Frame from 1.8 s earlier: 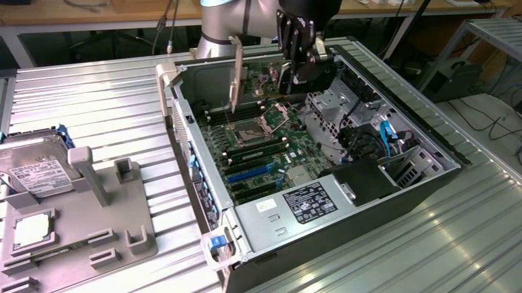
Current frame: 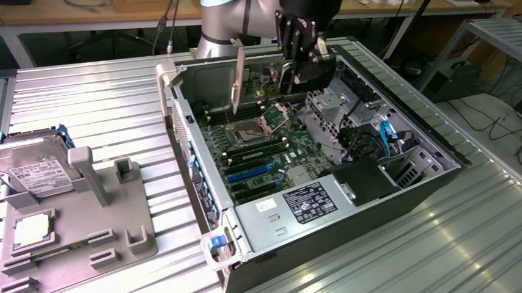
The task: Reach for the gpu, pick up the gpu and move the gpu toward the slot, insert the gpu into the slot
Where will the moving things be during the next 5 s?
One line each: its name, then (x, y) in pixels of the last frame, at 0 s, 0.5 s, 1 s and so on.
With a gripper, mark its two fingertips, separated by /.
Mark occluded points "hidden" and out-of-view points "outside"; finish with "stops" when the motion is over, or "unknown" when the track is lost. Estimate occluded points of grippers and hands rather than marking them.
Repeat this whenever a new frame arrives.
graphics card: (285, 78) (284, 79) (283, 80) (283, 82) (281, 87) (281, 90) (278, 93) (275, 97) (272, 102) (270, 106) (269, 109)
gripper: (289, 83)/(294, 91) (288, 84)/(293, 91) (287, 85)/(292, 93) (286, 88)/(291, 95) (284, 91)/(289, 99) (285, 93)/(290, 100) (282, 97)/(287, 105) (278, 101)/(282, 108) (275, 105)/(280, 112) (274, 109)/(278, 116) (273, 111)/(277, 118)

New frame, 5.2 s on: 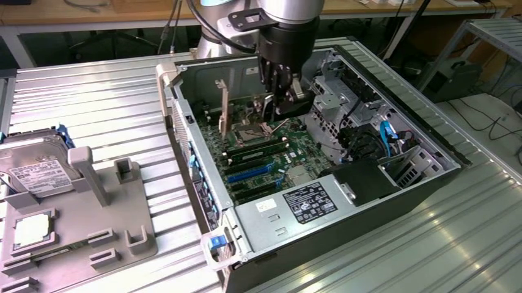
graphics card: (268, 110) (267, 113) (265, 116) (264, 119) (262, 122) (261, 125) (260, 128) (260, 131) (260, 135) (260, 138) (260, 141)
gripper: (271, 111)/(276, 119) (270, 113)/(275, 121) (270, 116)/(274, 123) (267, 118)/(271, 126) (267, 121)/(271, 129) (264, 124)/(268, 132) (264, 127)/(268, 135) (262, 131)/(266, 139) (262, 134)/(265, 142) (262, 137)/(266, 145) (263, 140)/(268, 148)

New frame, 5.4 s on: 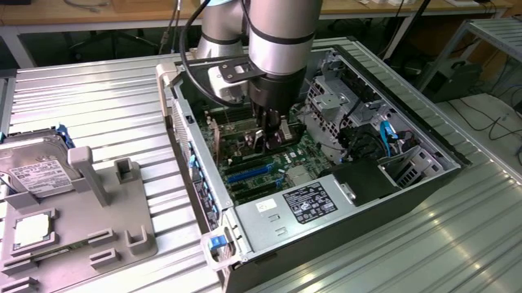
graphics card: (260, 143) (260, 147) (259, 150) (259, 154) (259, 155) (258, 157) (258, 158) (257, 159) stops
gripper: (264, 142)/(268, 150) (263, 147)/(267, 155) (262, 150)/(266, 158) (261, 154)/(265, 161) (261, 156)/(265, 164) (260, 156)/(264, 164) (260, 157)/(263, 165) (259, 158)/(262, 166) stops

